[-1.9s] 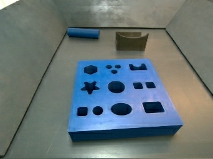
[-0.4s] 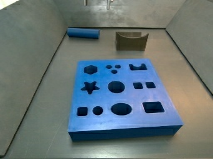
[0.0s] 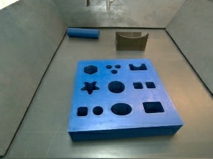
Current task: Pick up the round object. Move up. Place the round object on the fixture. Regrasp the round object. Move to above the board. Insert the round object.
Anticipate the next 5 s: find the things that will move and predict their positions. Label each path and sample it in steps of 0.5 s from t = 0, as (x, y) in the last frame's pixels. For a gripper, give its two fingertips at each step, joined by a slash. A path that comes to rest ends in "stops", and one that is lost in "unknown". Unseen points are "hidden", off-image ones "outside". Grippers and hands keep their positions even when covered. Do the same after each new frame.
blue cylinder: (84, 33) (84, 33) (84, 33) (84, 33) (84, 33) (84, 33) (84, 33) (84, 34) (84, 26) (83, 18) (84, 12)
gripper: (108, 10)/(90, 7) (106, 20)/(92, 16) (102, 27)/(92, 21) (97, 39)/(94, 32) (93, 42)/(95, 34) (94, 40)/(94, 36) (94, 39)/(95, 35) (94, 40)/(95, 36) (94, 33)/(95, 30) (94, 24)/(95, 21) (94, 12)/(95, 9)

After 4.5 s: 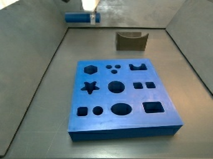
blue cylinder: (83, 18) (84, 12) (85, 7) (90, 7) (102, 14) (117, 13) (128, 4) (132, 0) (134, 1) (135, 12) (135, 27)
gripper: (94, 24)/(95, 21) (94, 12)/(95, 9) (94, 1)/outside (107, 12)/(103, 10) (119, 17)/(112, 15) (131, 12)/(122, 12) (139, 2)/(129, 3) (139, 2)/(129, 2) (138, 5)/(128, 5) (136, 24)/(127, 24) (139, 38)/(124, 38)

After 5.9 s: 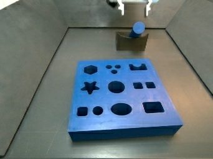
gripper: (146, 16)/(125, 16) (153, 3)/(129, 1) outside outside outside outside outside outside outside (149, 17)/(126, 17) (145, 32)/(125, 32)

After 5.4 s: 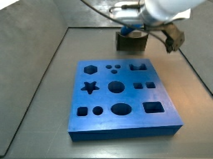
blue cylinder: (132, 28) (128, 19) (124, 10) (119, 1) (109, 3) (108, 7) (112, 10) (119, 31) (118, 44) (117, 57) (118, 59)
gripper: (138, 27)/(129, 28) (137, 8)/(126, 9) outside outside outside outside outside (134, 12)/(113, 11) (131, 36)/(112, 35) (128, 45)/(110, 44) (129, 45)/(110, 45)

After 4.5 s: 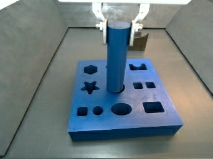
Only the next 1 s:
blue cylinder: (117, 57) (118, 59) (120, 66)
gripper: (128, 45)/(110, 44) (129, 45)/(110, 45) (131, 54)/(113, 53)

